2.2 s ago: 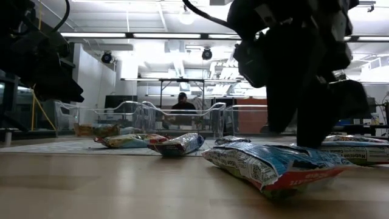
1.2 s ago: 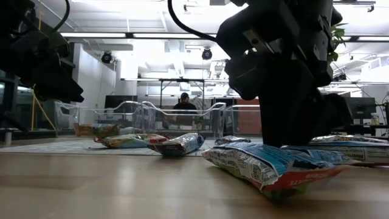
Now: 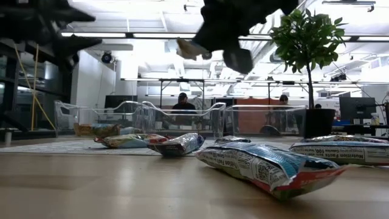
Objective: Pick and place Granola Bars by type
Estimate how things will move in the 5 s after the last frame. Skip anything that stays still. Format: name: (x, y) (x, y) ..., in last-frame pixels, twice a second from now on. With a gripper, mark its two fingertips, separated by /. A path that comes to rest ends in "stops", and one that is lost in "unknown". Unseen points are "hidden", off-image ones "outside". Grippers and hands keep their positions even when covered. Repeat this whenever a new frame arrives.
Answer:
teal and tan granola bar: (196, 47) (176, 28) (177, 27) (182, 30) (187, 33) (188, 39) (177, 53) (130, 89) (113, 97) (111, 101) (108, 117)
robot's left gripper: (101, 42)/(95, 22) (133, 39)/(127, 20) (183, 31)/(175, 2) (189, 30)/(183, 9) (189, 32)/(187, 25) (190, 36)/(189, 30) (185, 45)/(185, 40) (131, 89)/(134, 86) (110, 92)/(114, 90) (111, 92)/(119, 87) (136, 63)/(141, 49)
robot's right gripper: (186, 48)/(187, 50) (169, 24)/(170, 26) (171, 27)/(171, 29) (173, 26)/(173, 28) (184, 29)/(184, 31) (186, 23)/(187, 31) (210, 14)/(208, 39) (215, 31)/(215, 53) stops

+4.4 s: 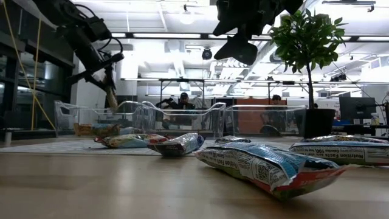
teal and tan granola bar: (111, 98) (109, 113) (106, 129) stops
silver and blue granola bar: (233, 141) (233, 141) (233, 141) (233, 141) (233, 141) (233, 141) (233, 141) (228, 141) (214, 116) (199, 83) (201, 105)
silver and blue granola bar: (178, 145) (178, 145) (178, 145) (178, 145) (178, 145) (178, 145) (178, 145) (166, 145) (156, 145) stops
red, teal and green granola bar: (132, 141) (132, 141) (132, 141) (132, 141) (132, 141) (132, 141) (132, 141) (125, 141) (120, 141) stops
robot's left gripper: (111, 91)/(117, 88) (131, 73)/(139, 60) (122, 58)/(123, 38) (100, 73)/(104, 61) (85, 80)/(87, 70) (78, 75)/(80, 63) (73, 79)/(74, 68) (72, 79)/(73, 69) (73, 79)/(74, 69) (74, 78)/(76, 68) (75, 78)/(77, 68)
robot's right gripper: (213, 35)/(214, 56) (214, 34)/(214, 55) (215, 36)/(215, 57) (224, 73)/(235, 84) (223, 90)/(237, 103) (221, 118)/(238, 126) (219, 140)/(237, 147) (222, 145)/(234, 149) (211, 120)/(216, 123) (189, 72)/(192, 75) (203, 96)/(206, 98)

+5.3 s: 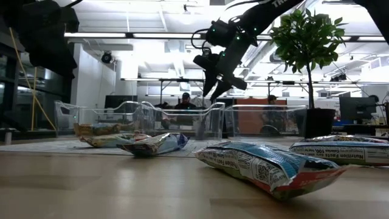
silver and blue granola bar: (337, 142) (337, 142) (337, 142) (337, 142) (337, 142) (337, 142) (336, 142) (329, 137) (285, 106) (214, 72) (185, 82)
robot's right gripper: (203, 97)/(209, 100) (191, 54)/(197, 63) (289, 59)/(298, 59) (329, 105)/(343, 105) (333, 121)/(350, 123) (320, 139)/(334, 139) (318, 149)/(332, 149) (323, 148)/(329, 148) (269, 111)/(272, 114) (202, 53)/(204, 56) (177, 85)/(180, 87)

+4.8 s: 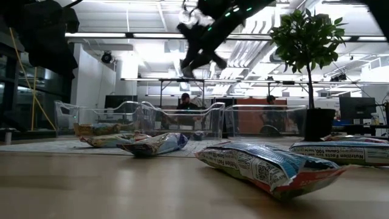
silver and blue granola bar: (188, 72) (180, 97) (172, 122) (168, 132) (168, 132) (168, 132) (168, 132) hidden hidden (168, 132) (168, 132)
silver and blue granola bar: (156, 145) (156, 145) (156, 145) (156, 145) (156, 145) (156, 145) (154, 144) (152, 143) (151, 138) (142, 97) (170, 88)
robot's right gripper: (181, 68)/(184, 71) (180, 97)/(186, 99) (159, 69)/(164, 78) (188, 81)/(177, 84) (186, 106)/(168, 105) (175, 138)/(160, 131) (175, 140)/(159, 134) (177, 151)/(162, 144) (168, 145)/(162, 141) (142, 95)/(141, 93) (175, 82)/(177, 81)

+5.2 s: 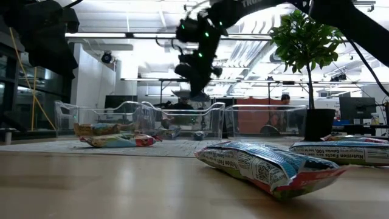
silver and blue granola bar: (191, 96) (190, 128) (184, 134) stops
red, teal and green granola bar: (120, 141) (120, 141) (120, 141) (120, 141) (120, 141) (120, 141) (120, 141) (120, 140) (133, 110) (188, 94) (229, 94)
robot's right gripper: (192, 96)/(194, 96) (196, 110)/(200, 110) (166, 84)/(170, 90) (134, 67)/(133, 70) (135, 126)/(132, 125) (136, 130)/(134, 130) (136, 139)/(133, 139) (138, 144)/(137, 143) (139, 116)/(141, 116) (203, 90)/(207, 90) (236, 96)/(240, 96)

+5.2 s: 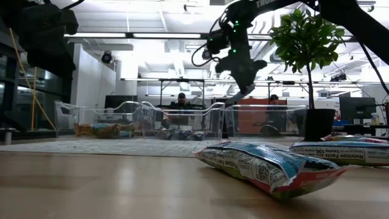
red, teal and green granola bar: (239, 96) (248, 105) (263, 129) (267, 135) stops
robot's right gripper: (246, 94)/(250, 93) (252, 95)/(255, 94) (264, 106)/(269, 105) (242, 64)/(250, 69) (266, 72)/(275, 80) (327, 105)/(343, 105) (352, 126)/(368, 124) (342, 126)/(354, 126) (344, 140)/(355, 138) (340, 147)/(351, 146) (338, 145)/(343, 146)

